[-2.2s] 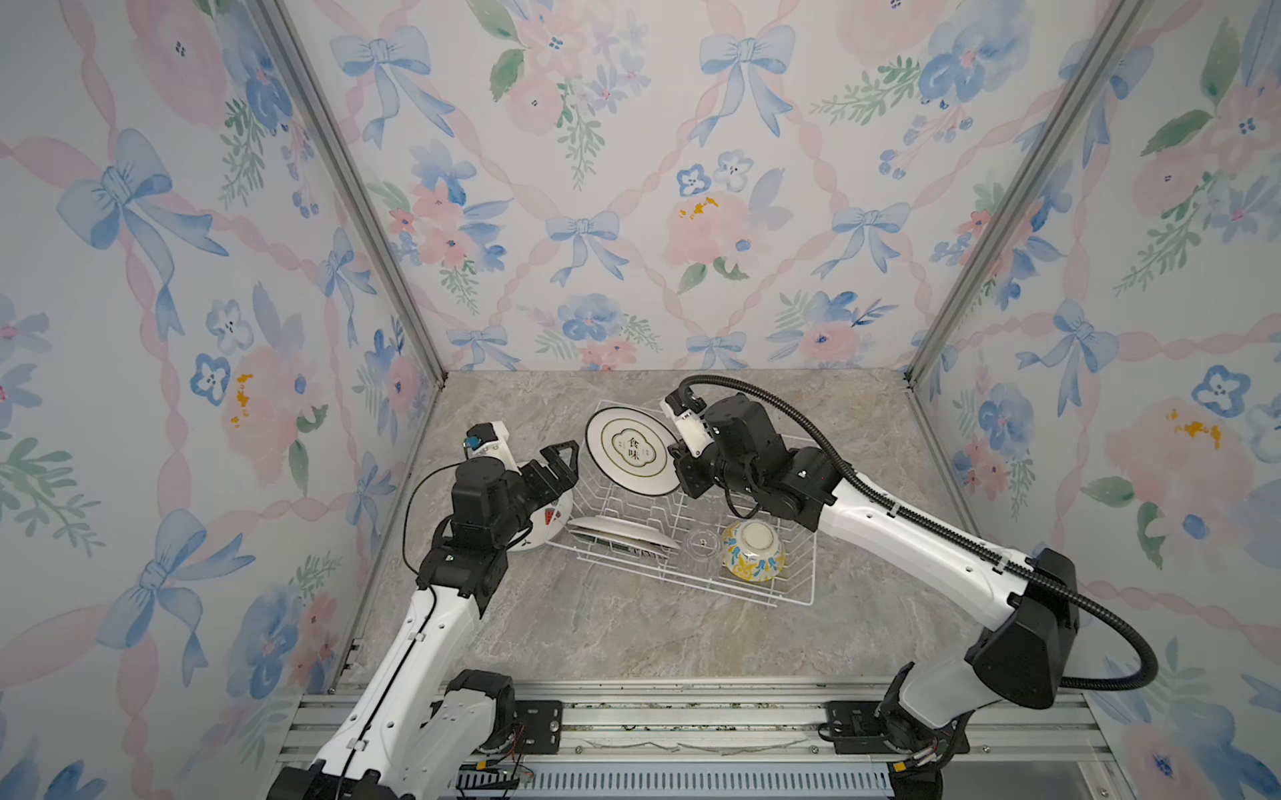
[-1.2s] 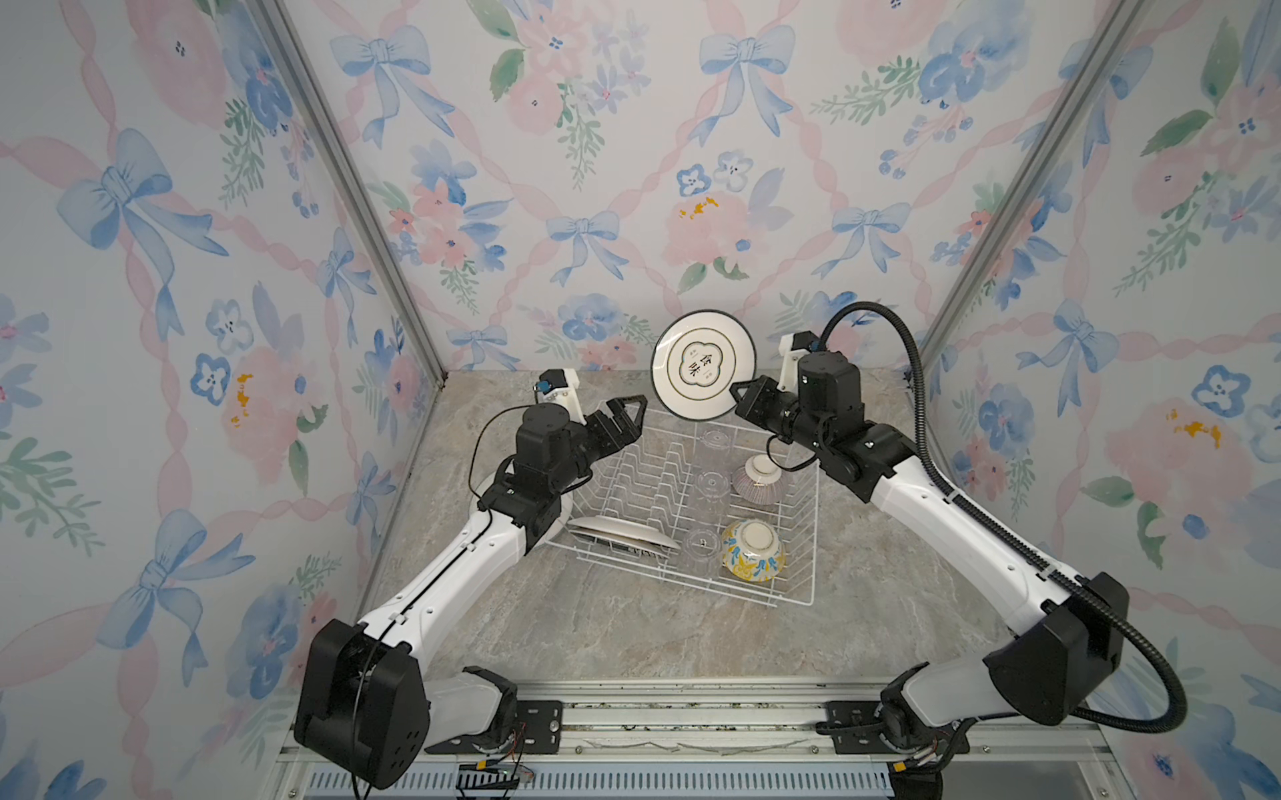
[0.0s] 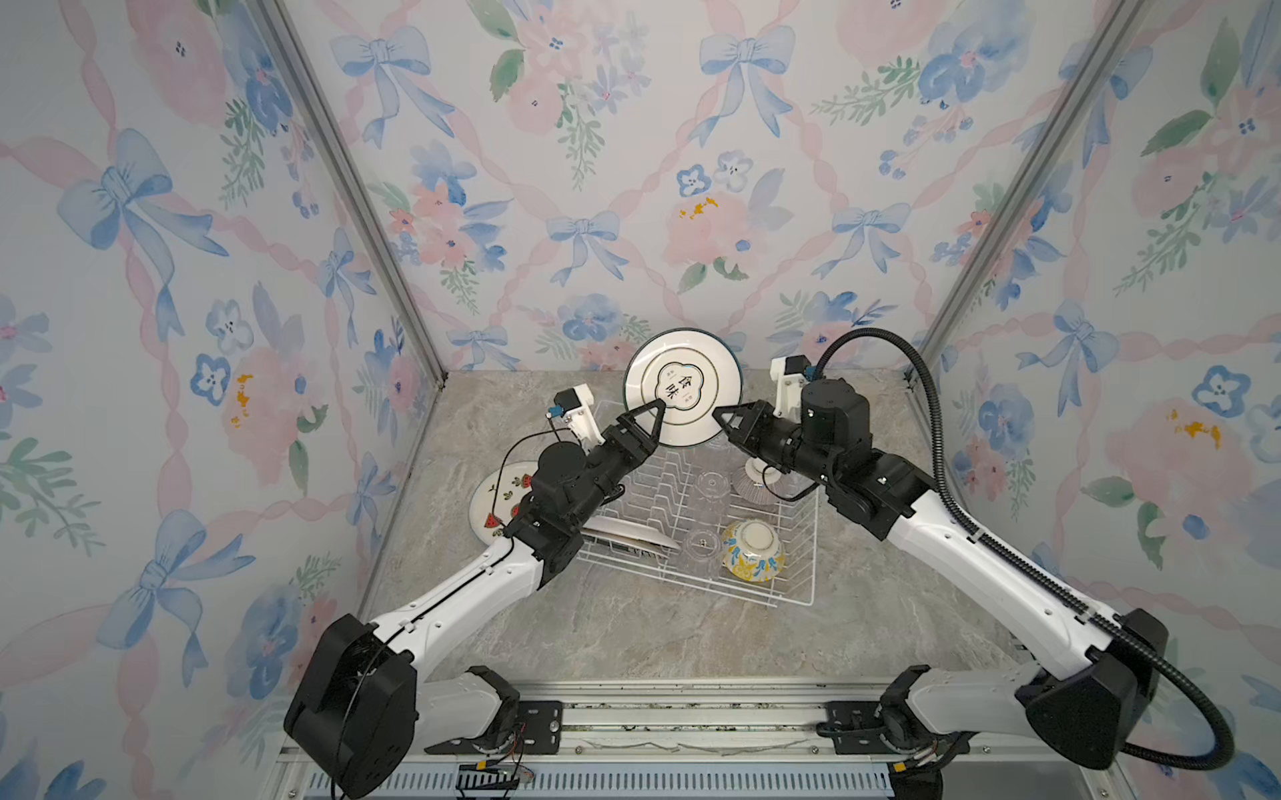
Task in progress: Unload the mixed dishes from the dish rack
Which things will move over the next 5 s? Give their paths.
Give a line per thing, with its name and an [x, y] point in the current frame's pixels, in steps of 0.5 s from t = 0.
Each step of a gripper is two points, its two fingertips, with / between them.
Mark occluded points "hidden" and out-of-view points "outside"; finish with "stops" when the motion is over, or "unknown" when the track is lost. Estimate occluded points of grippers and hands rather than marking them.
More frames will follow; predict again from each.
white plate with thin dark rim: [683, 388] [674, 385] [634, 385] [585, 387] [544, 411] [513, 468] [507, 491] [516, 496] stops
robot's left gripper: [648, 416]/[663, 403] [648, 413]/[654, 406] [648, 406]/[649, 404] [622, 411]/[623, 409] [482, 446]/[484, 444] [488, 499]/[490, 496] [491, 518]/[492, 516] [498, 514]/[499, 512] [497, 516]/[503, 506] [490, 528]/[505, 508] [477, 530]/[508, 492]
robot's right gripper: [714, 412]/[716, 413] [703, 411]/[704, 412] [699, 409]/[706, 416] [701, 408]/[729, 425] [727, 465]/[770, 465] [745, 496]/[792, 490] [752, 513]/[801, 507] stops

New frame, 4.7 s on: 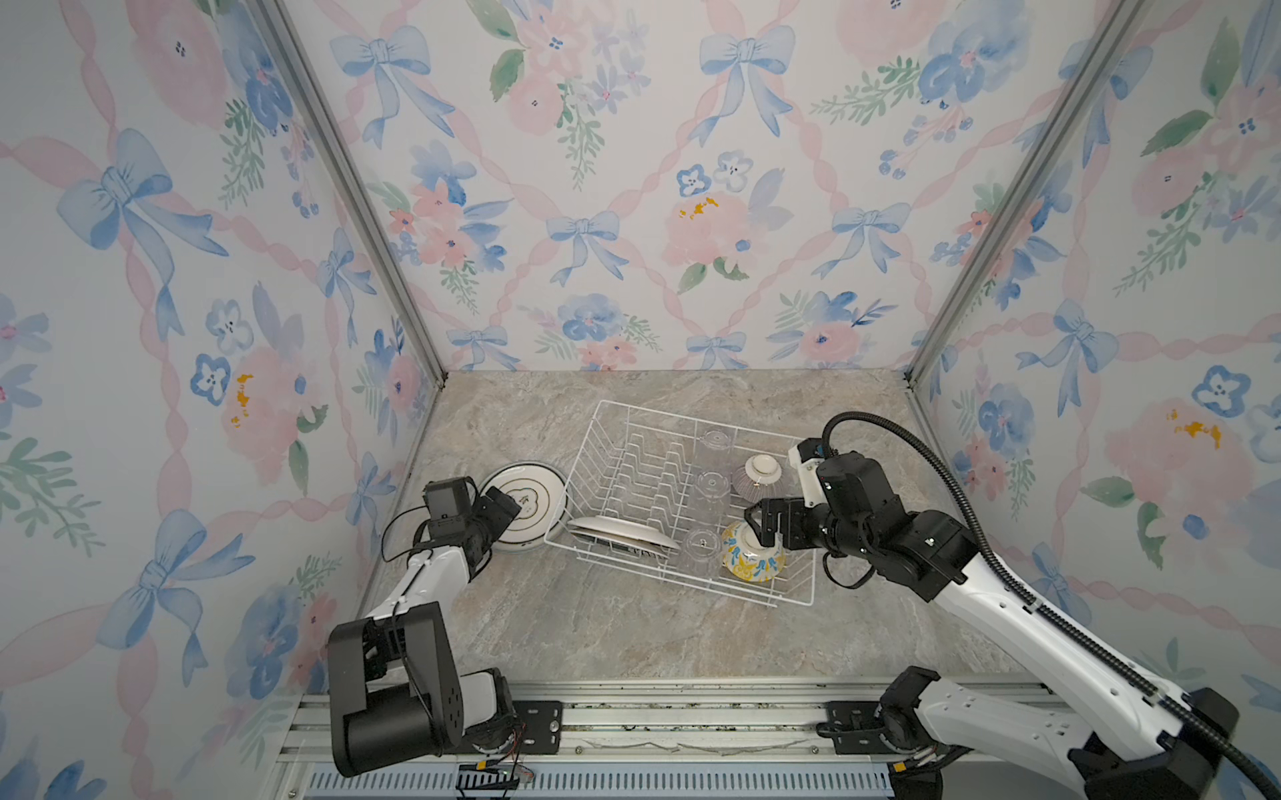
large green-rimmed plate: [622, 530] [622, 530] [622, 530] [622, 530] [622, 530] [622, 528] [622, 528] [625, 522] [627, 518] [631, 508] [627, 485]
robot's left gripper: [483, 536]/[511, 500] [476, 532]/[508, 495] [488, 515]/[523, 482] [514, 514]/[551, 487] [517, 513]/[554, 487] [519, 514]/[556, 488] [524, 515]/[560, 488] [523, 516]/[559, 489] [506, 516]/[546, 489] stops
robot's right gripper: [745, 515]/[795, 512] [740, 519]/[790, 514] [693, 543]/[741, 520] [661, 556]/[692, 527] [654, 548]/[680, 522] [650, 544]/[667, 522] [648, 543]/[658, 527] [657, 531]/[663, 522] [663, 525]/[666, 519] [672, 510]/[675, 506] [669, 498]/[672, 495]

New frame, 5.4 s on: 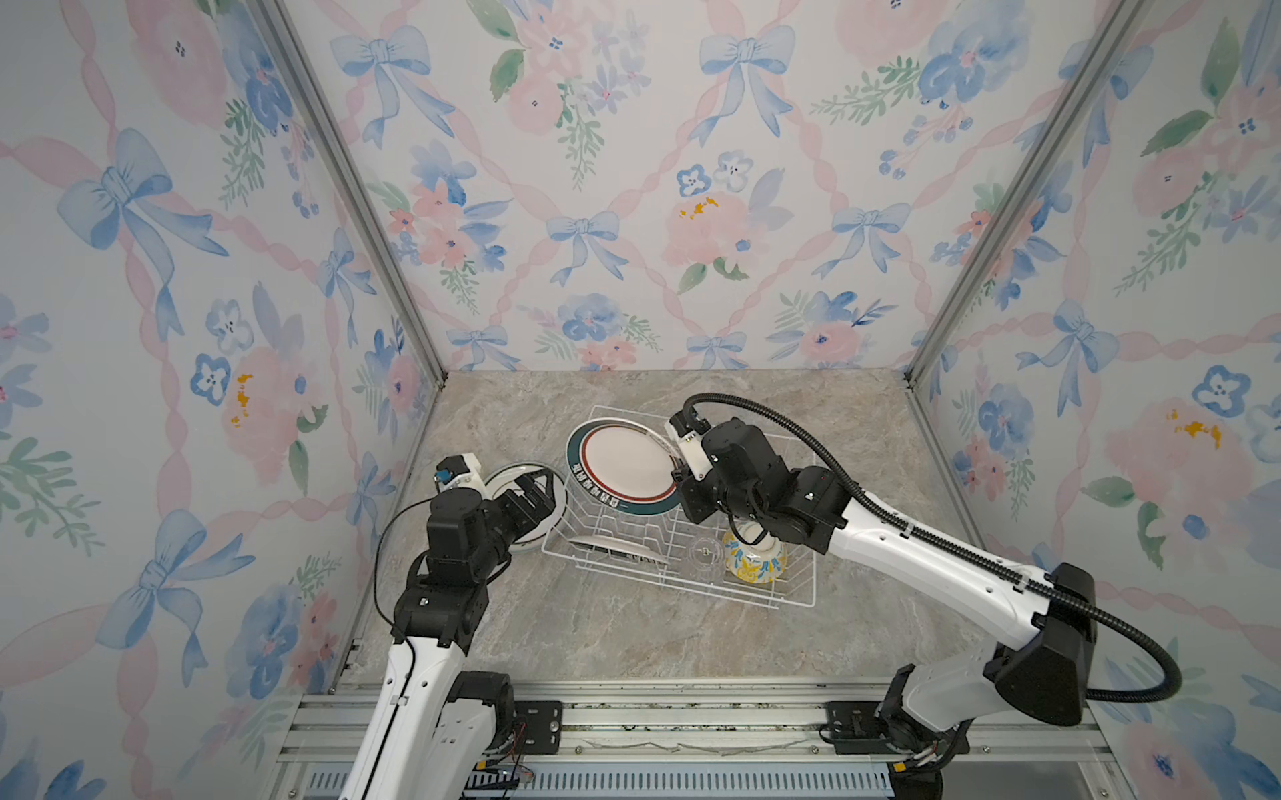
large green-rimmed plate: [624, 466] [633, 437] [631, 425] [622, 423] [616, 425] [615, 426] [622, 417] [615, 431] [544, 434] [516, 466] [502, 493]
robot's left gripper: [512, 500]/[549, 473] [531, 488]/[563, 465] [550, 474]/[581, 457] [575, 470]/[601, 457] [577, 459]/[595, 452] [587, 460]/[598, 454] [593, 445]/[594, 444] [587, 454]/[589, 453] [521, 464]/[523, 462] [490, 494]/[491, 492] [481, 529]/[483, 527]
robot's right gripper: [674, 474]/[677, 472] [685, 449]/[689, 449] [674, 452]/[677, 452] [664, 450]/[666, 450] [657, 453]/[660, 453] [654, 457]/[657, 457] [654, 443]/[666, 445] [651, 452]/[692, 447] [688, 453]/[736, 442] [693, 470]/[741, 458] [695, 478]/[743, 466]

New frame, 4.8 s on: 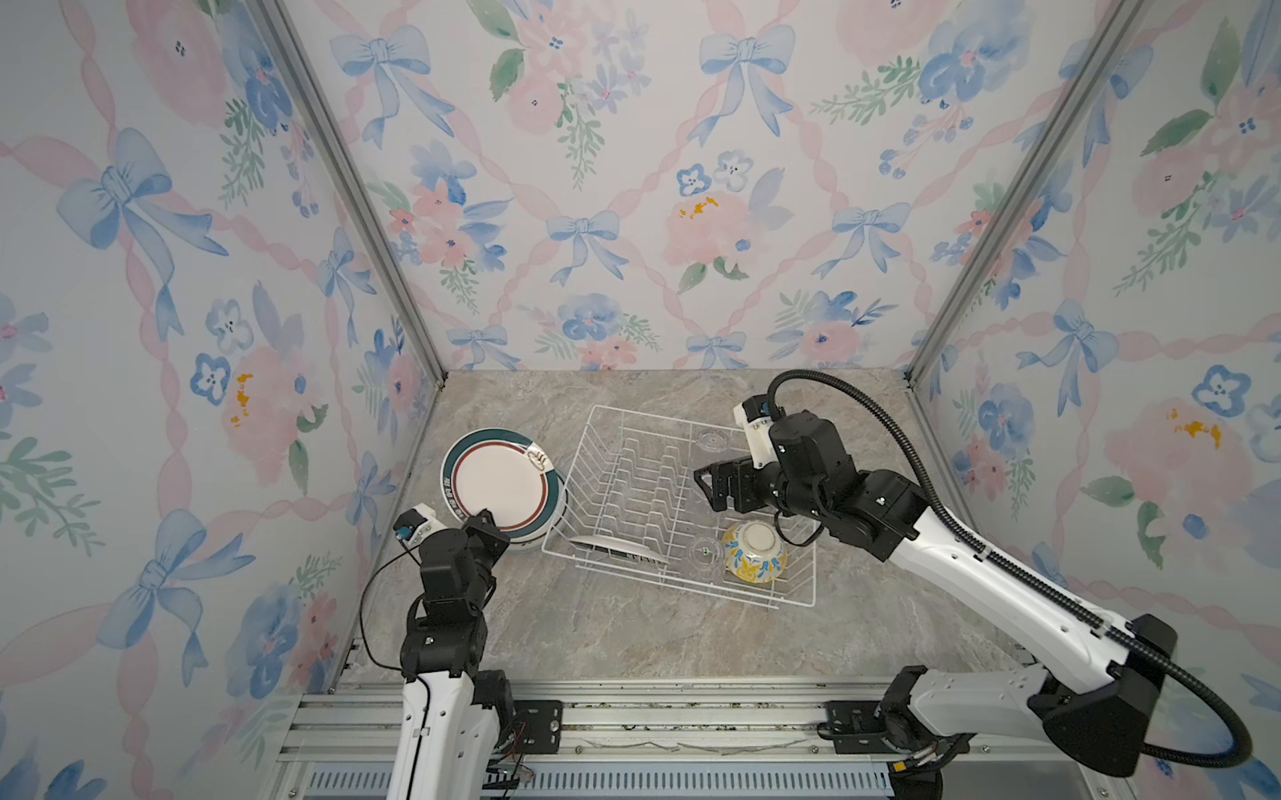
robot's left gripper: [485, 517]/[486, 515] [485, 535]/[487, 533] [500, 532]/[501, 529] [493, 528]/[494, 526] [492, 523]/[497, 515] [487, 530]/[509, 499] [487, 533]/[516, 496] [463, 535]/[500, 498] [470, 534]/[509, 499] [493, 540]/[531, 509] [506, 539]/[543, 512]
robot's right gripper: [695, 476]/[743, 464] [690, 482]/[738, 470] [683, 492]/[731, 479] [683, 497]/[731, 485] [681, 498]/[729, 486] [678, 497]/[726, 485] [679, 501]/[727, 489] [686, 505]/[733, 485] [684, 531]/[728, 503] [665, 569]/[705, 532] [637, 582]/[674, 549]

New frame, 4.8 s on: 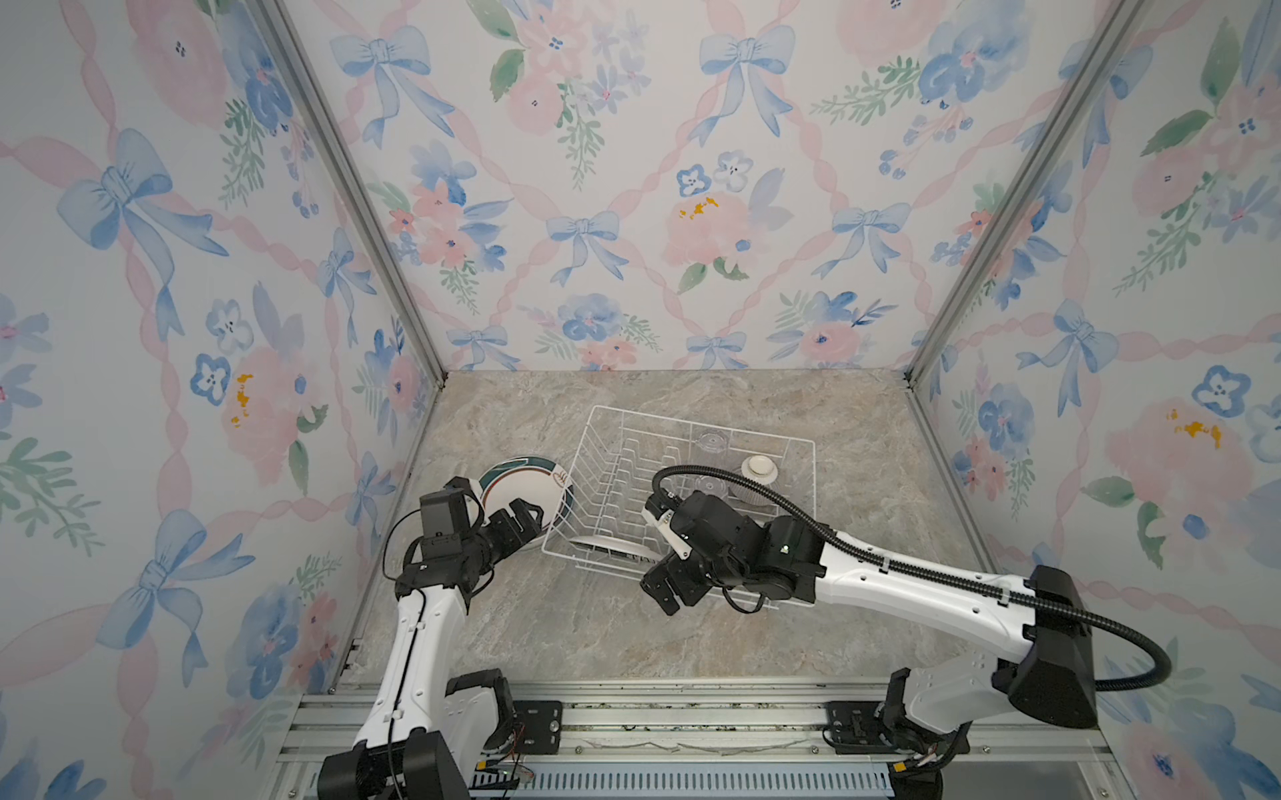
small green-rimmed plate: [618, 548] [618, 548] [618, 548] [622, 542] [624, 538] [630, 507] [654, 466] [656, 441] [651, 428] [653, 425] [658, 421]
robot's left gripper: [503, 539]/[540, 511] [505, 538]/[543, 511] [505, 539]/[543, 512] [505, 539]/[542, 512] [505, 539]/[542, 512] [504, 538]/[541, 511] [503, 537]/[540, 509] [508, 505]/[540, 477] [568, 482]/[597, 458] [623, 451]/[648, 433] [631, 436]/[639, 428]
robot's right gripper: [642, 587]/[683, 549] [630, 569]/[662, 541] [635, 560]/[654, 543] [652, 543]/[658, 536] [662, 539]/[665, 535] [669, 513]/[672, 511] [691, 481]/[694, 480] [691, 463]/[694, 463] [680, 454]/[682, 455] stops

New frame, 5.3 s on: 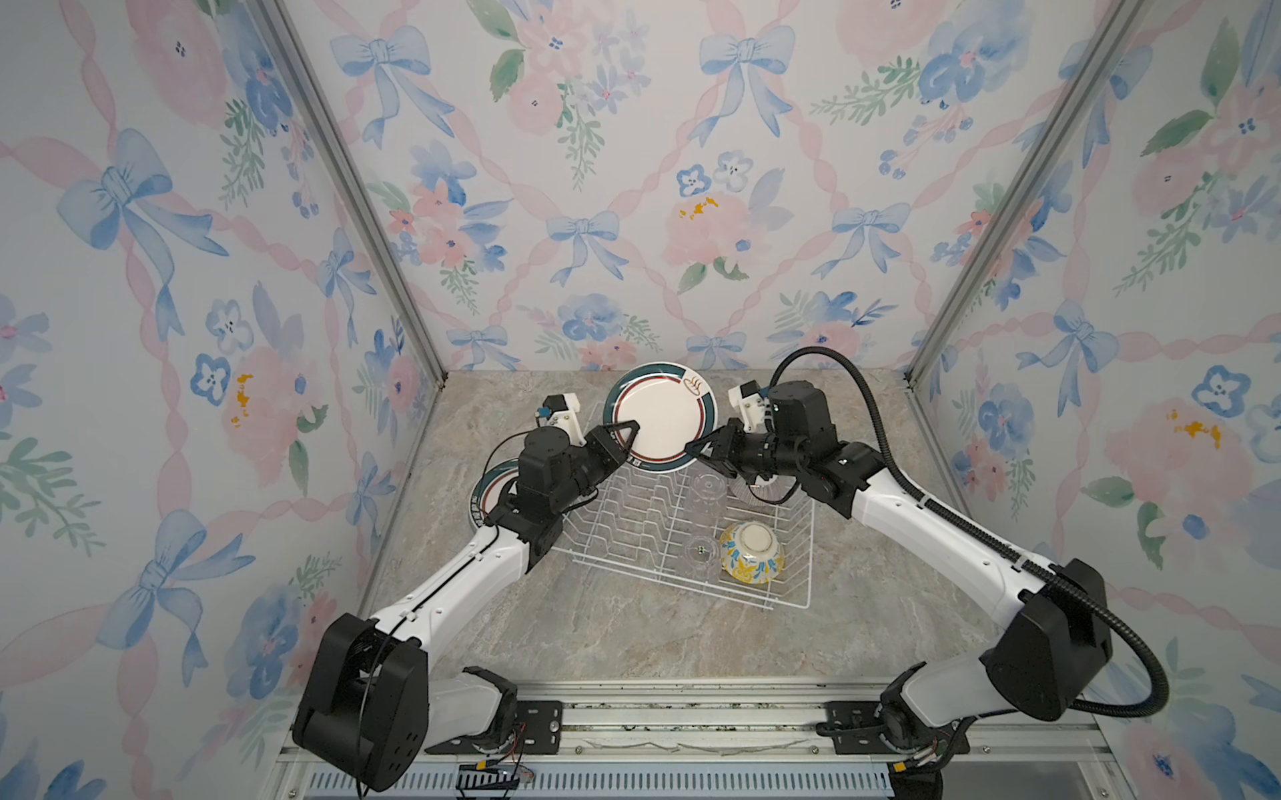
small green-rimmed plate: [660, 418] [660, 422] [660, 428] [653, 442] [590, 437] [499, 444] [480, 476] [490, 489] [509, 497] [520, 500] [524, 499]
robot's left gripper: [632, 432]/[637, 427] [631, 433]/[634, 430] [632, 436]/[633, 435] [625, 450]/[626, 448] [568, 444]/[569, 443] [456, 462]/[457, 460] [458, 490]/[459, 488] [468, 505]/[469, 503] [489, 517]/[490, 515] [488, 518]/[504, 494] [476, 508]/[511, 475]
robot's right gripper: [685, 449]/[687, 450] [684, 450]/[689, 455] [684, 446]/[703, 461] [696, 445]/[717, 460] [733, 465]/[759, 476] [762, 481]/[793, 489] [768, 489]/[809, 498] [772, 496]/[816, 505] stops

